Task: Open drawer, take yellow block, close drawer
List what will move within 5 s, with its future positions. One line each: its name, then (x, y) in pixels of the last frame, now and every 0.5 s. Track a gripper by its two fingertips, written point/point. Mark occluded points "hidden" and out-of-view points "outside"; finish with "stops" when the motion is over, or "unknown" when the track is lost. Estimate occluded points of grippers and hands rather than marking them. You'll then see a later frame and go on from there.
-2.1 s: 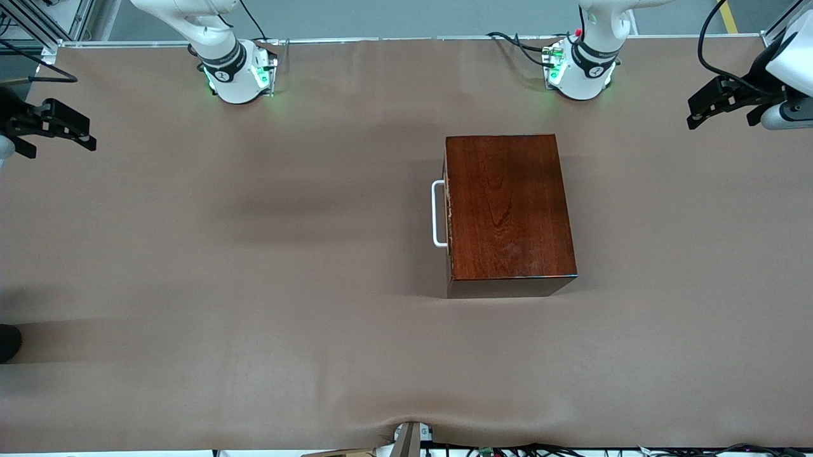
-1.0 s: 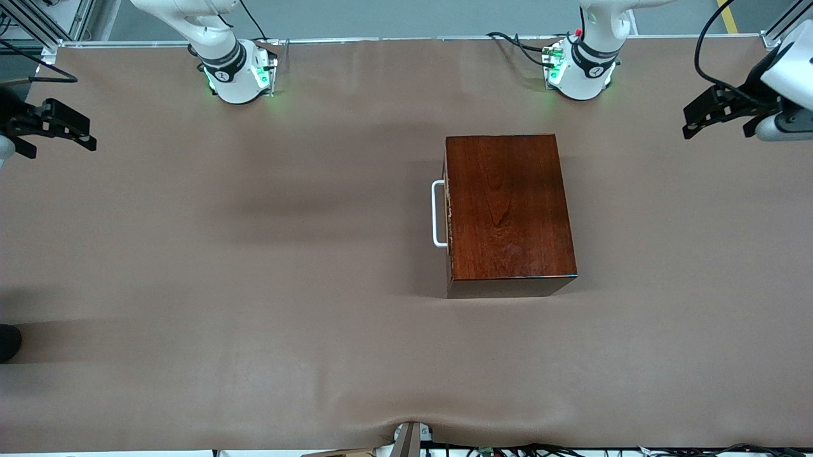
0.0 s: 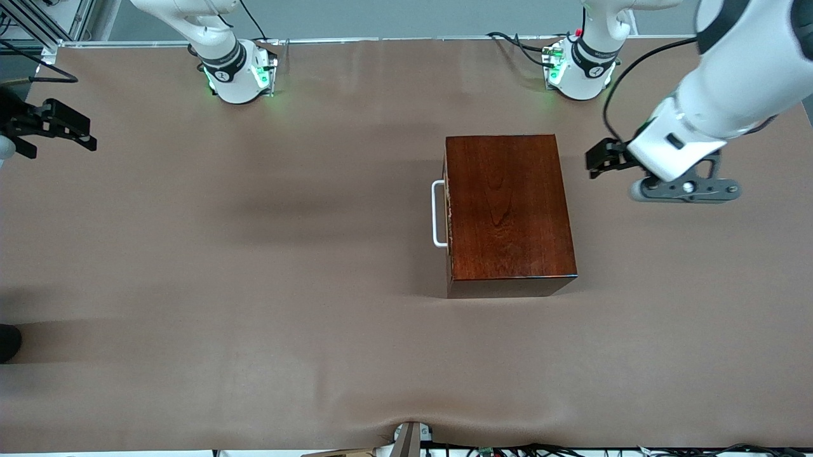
robot's left gripper: (593, 174)/(645, 176) (505, 189)/(554, 188) (446, 196)/(491, 195) (402, 199)/(442, 197) (399, 208)/(436, 204) (401, 212)/(436, 208) (405, 216)/(439, 211) (406, 216)/(439, 212) (406, 218)/(439, 214) (402, 221)/(435, 215) (393, 223)/(426, 217)

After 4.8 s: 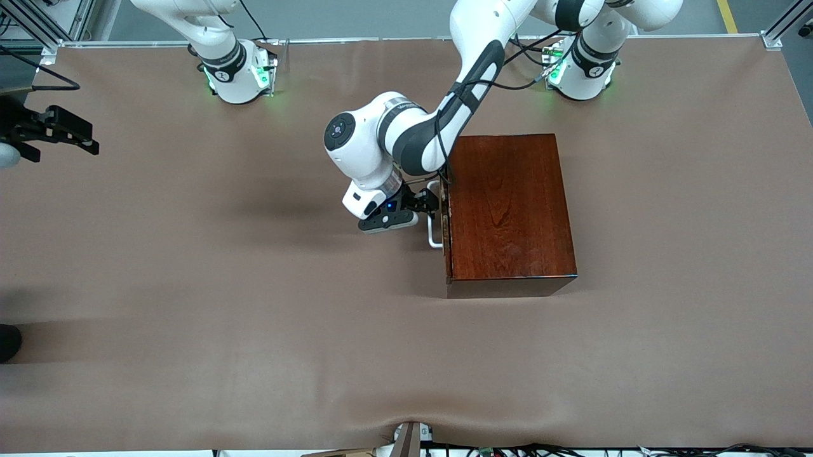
wooden drawer with white handle: (495, 215) (486, 215) (480, 215) (473, 215) (468, 215) (464, 215) (462, 215) (456, 215) (449, 215) stops
yellow block: hidden (459, 209) (452, 209) (445, 209) (440, 209) (436, 209) (435, 209) (429, 209) (421, 209) stops
robot's left gripper: (397, 223)/(430, 216) (387, 224)/(421, 217) (381, 222)/(415, 216) (374, 223)/(409, 216) (368, 224)/(402, 217) (363, 225)/(398, 217) (362, 225)/(396, 217) (357, 225)/(391, 217) (348, 223)/(383, 216) (345, 222)/(380, 215) (336, 209)/(372, 202)
robot's right gripper: (41, 157)/(96, 150) (41, 157)/(96, 150) (41, 157)/(96, 150) (41, 160)/(94, 154) (50, 167)/(102, 161) (49, 171)/(102, 165) (48, 171)/(101, 168) (54, 174)/(106, 173) stops

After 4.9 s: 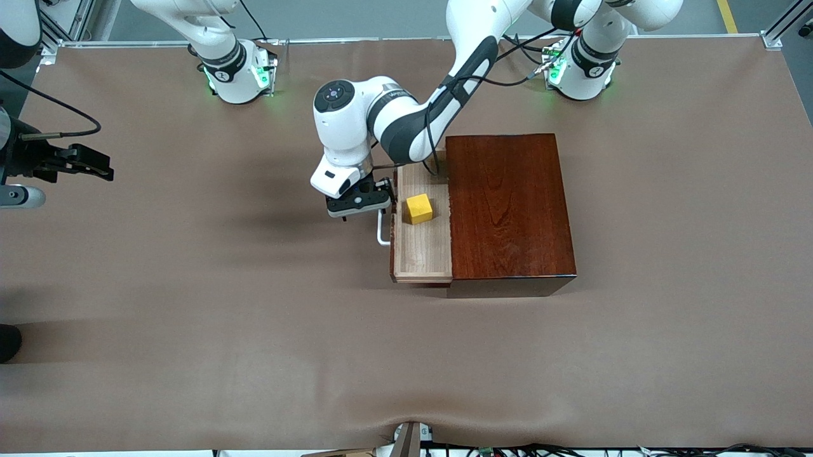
robot's left gripper: (344, 217)/(380, 210) (327, 193)/(365, 187) (383, 189)/(430, 178) (485, 196)/(536, 184) (584, 196)/(640, 189) (653, 183)/(710, 179) (661, 168)/(716, 165) (675, 166)/(730, 164) (659, 163)/(713, 164) stops
robot's right gripper: (58, 177)/(110, 176) (65, 182)/(116, 180) (60, 185)/(110, 185) (97, 176)/(142, 186) (156, 167)/(198, 186) (186, 157)/(222, 184) (252, 145)/(278, 181) (330, 151)/(345, 189) (382, 166)/(388, 204) (400, 174)/(406, 210) (413, 181)/(419, 215)

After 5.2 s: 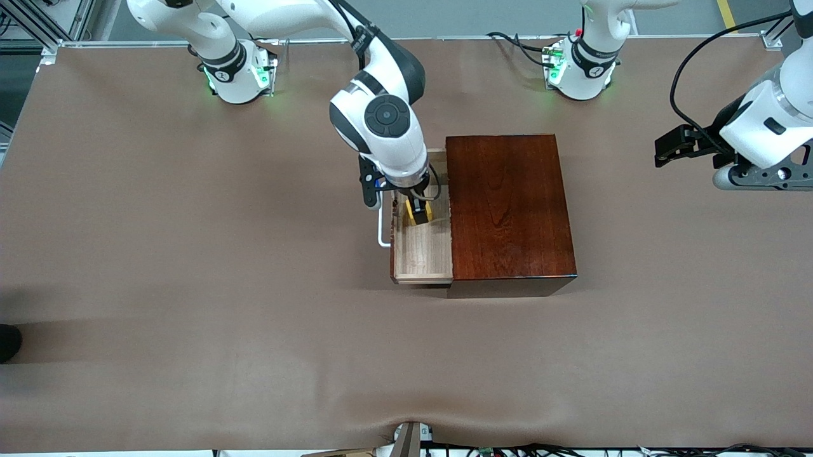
yellow block: (418, 209) (418, 209) (418, 209) (417, 211) (414, 206) (371, 211) (319, 229) (266, 235) (221, 239) (194, 234) (180, 238)
robot's left gripper: (658, 163)/(712, 164) (657, 163)/(711, 164) (656, 163)/(710, 164) (656, 163)/(710, 164) (658, 162)/(712, 163) (652, 160)/(707, 162) (575, 173)/(626, 177) (455, 180)/(501, 178) (380, 189)/(420, 179) (341, 196)/(377, 183) (334, 210)/(365, 193)
robot's right gripper: (416, 183)/(422, 217) (419, 191)/(426, 224) (423, 196)/(428, 217) (423, 199)/(428, 218) (424, 195)/(429, 215) (382, 195)/(388, 218) (324, 205)/(336, 228) (255, 220)/(276, 233) (216, 223)/(238, 232) (188, 221)/(210, 226) (170, 229)/(190, 232)

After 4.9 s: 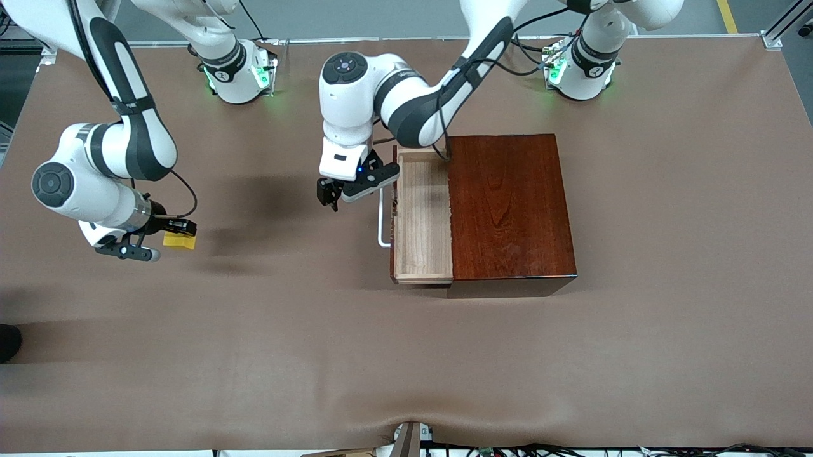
wooden drawer with white handle: (445, 215) (445, 215) (450, 215) (459, 215) (468, 215) (486, 215) (496, 215) stops
robot's left gripper: (334, 208)/(366, 192) (337, 218)/(363, 197) (345, 223)/(369, 201) (350, 225)/(375, 203) (367, 229)/(391, 205) (389, 235)/(411, 208) (401, 239)/(422, 211) (407, 240)/(428, 212) (400, 240)/(422, 212) (391, 232)/(421, 205) (507, 233)/(549, 208)
robot's right gripper: (172, 229)/(191, 232) (173, 235)/(192, 237) (180, 236)/(198, 238) (169, 235)/(199, 239) (162, 229)/(196, 231) (145, 233)/(185, 233) (122, 224)/(167, 221) (95, 209)/(144, 205) (64, 173)/(117, 171) (79, 161)/(131, 158) (76, 158)/(126, 157)

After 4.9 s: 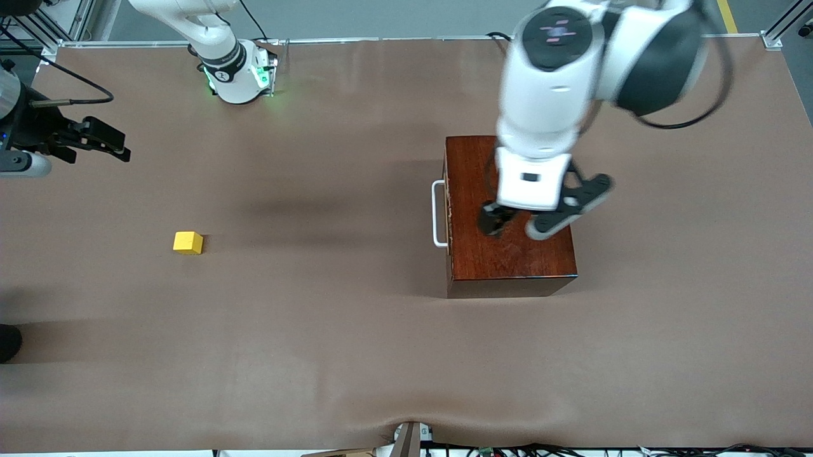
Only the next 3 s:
robot's left gripper: (495, 235)/(536, 209) (592, 218)/(644, 201) (640, 201)/(695, 191) (684, 166)/(739, 161) (689, 140)/(745, 138) (689, 135)/(745, 133) (684, 138)/(739, 137)
robot's right gripper: (77, 158)/(127, 157) (59, 156)/(107, 155) stops

